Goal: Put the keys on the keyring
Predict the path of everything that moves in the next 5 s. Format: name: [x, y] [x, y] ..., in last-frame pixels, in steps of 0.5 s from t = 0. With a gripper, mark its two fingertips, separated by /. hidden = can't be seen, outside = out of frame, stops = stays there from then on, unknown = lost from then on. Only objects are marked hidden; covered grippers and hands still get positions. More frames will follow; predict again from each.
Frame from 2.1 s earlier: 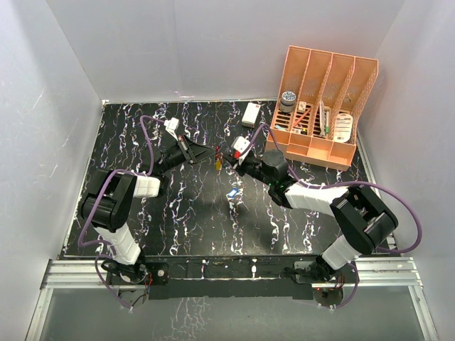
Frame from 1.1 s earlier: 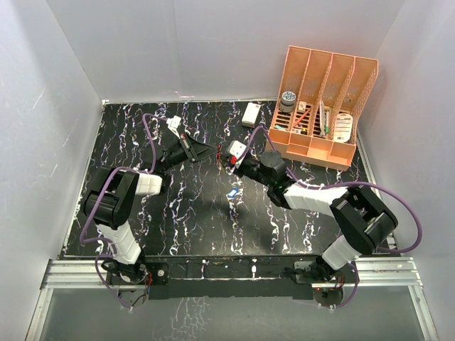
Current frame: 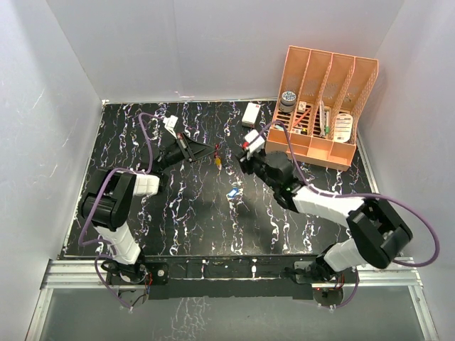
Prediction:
red keyring: [217, 149] [203, 150] [202, 150] [201, 151] [201, 151] [201, 151] [201, 150] [204, 144] [210, 146] [216, 147] [217, 146]
yellow-tagged key: [218, 161] [205, 163] [204, 164] [203, 164] [203, 164] [203, 164] [203, 164] [205, 158] [211, 160] [216, 160] [217, 160]
red-tagged key: [229, 169] [229, 169] [229, 169] [229, 169] [229, 169] [229, 169] [223, 156] [226, 154] [225, 153] stops
robot's left gripper: [216, 147]/[216, 147] [203, 148]/[204, 148] [201, 149]/[202, 149] [201, 149]/[202, 149] [201, 149]/[201, 149] [201, 149]/[201, 149] [201, 149]/[201, 149] [204, 143]/[204, 143] [212, 145]/[212, 145] [217, 145]/[217, 145] [218, 144]/[218, 144]
robot's right gripper: [235, 153]/[242, 148] [218, 154]/[223, 152] [217, 156]/[221, 154] [219, 157]/[223, 156] [217, 157]/[221, 155] [219, 156]/[219, 156] [226, 151]/[227, 151] [227, 145]/[228, 145] [224, 146]/[225, 145] stops

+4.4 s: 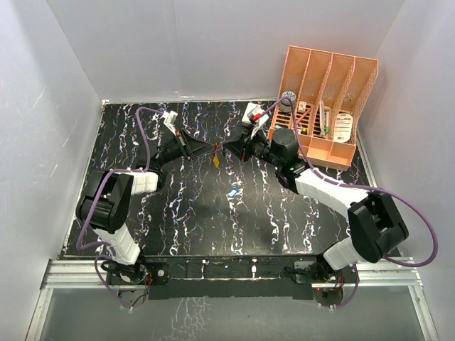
red-tagged key: [224, 151] [222, 154] [221, 156] [221, 156] [221, 156] [220, 156] [217, 156] [214, 157] [212, 162] stops
robot's right gripper: [223, 143]/[224, 142] [222, 145]/[223, 144] [221, 146]/[222, 145] [221, 147]/[221, 146] [220, 146]/[221, 145] [220, 145]/[222, 144] [221, 145]/[225, 142] [235, 145]/[243, 142] [235, 175]/[240, 174] [225, 193]/[232, 191] [228, 197]/[234, 196]

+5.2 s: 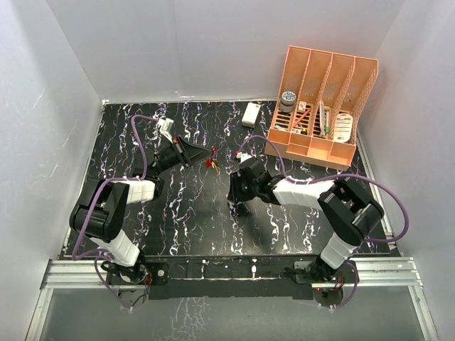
blue-tagged key: hidden hidden [230, 195] [230, 187] [229, 174] [225, 163] hidden hidden hidden hidden [219, 157]
robot's right gripper: [229, 197]/[234, 196] [228, 198]/[233, 197] [230, 197]/[231, 197] [232, 185]/[233, 185] [232, 170]/[233, 170] [227, 154]/[228, 153] [226, 148]/[227, 147] [224, 146]/[225, 145] [221, 149]/[222, 148] stops

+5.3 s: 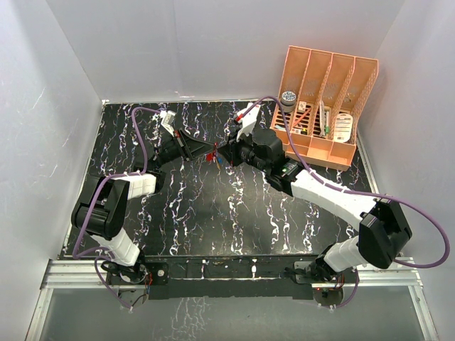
blue-tagged key: [219, 158] [220, 160] [222, 167] [228, 178] [236, 179] [236, 179] [236, 180] [237, 180] [237, 180] [237, 180] [237, 169]
robot's right gripper: [217, 149]/[219, 148] [217, 148]/[218, 148] [217, 149]/[220, 147] [221, 144]/[225, 142] [233, 146]/[239, 145] [237, 167]/[244, 166] [236, 175]/[241, 174] [232, 172]/[237, 171] [234, 172]/[236, 171] [235, 171]/[236, 171] [236, 160]/[237, 160]

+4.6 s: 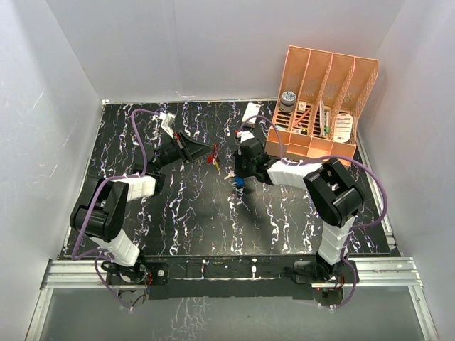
blue-tagged key: [237, 180] [237, 165] [233, 156] [227, 155] [224, 155] stops
robot's right gripper: [235, 171]/[236, 170] [236, 155]/[237, 155] [232, 146]/[234, 146] [226, 147]/[227, 147] [223, 147]/[224, 146] stops

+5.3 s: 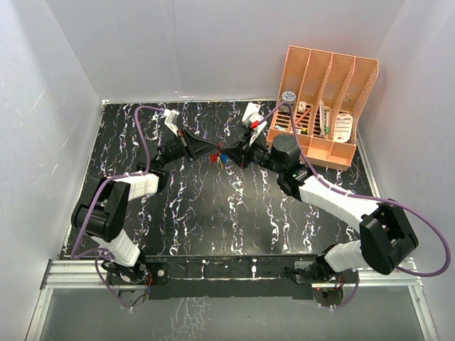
robot's right gripper: [221, 149]/[221, 148] [220, 150]/[221, 149] [220, 150]/[221, 149] [221, 152]/[221, 151] [221, 152]/[224, 149] [236, 145]/[255, 137] [242, 130]/[268, 130] [242, 131]/[268, 130] [232, 137]/[253, 133] [225, 133]/[242, 131] [222, 136]/[238, 134]

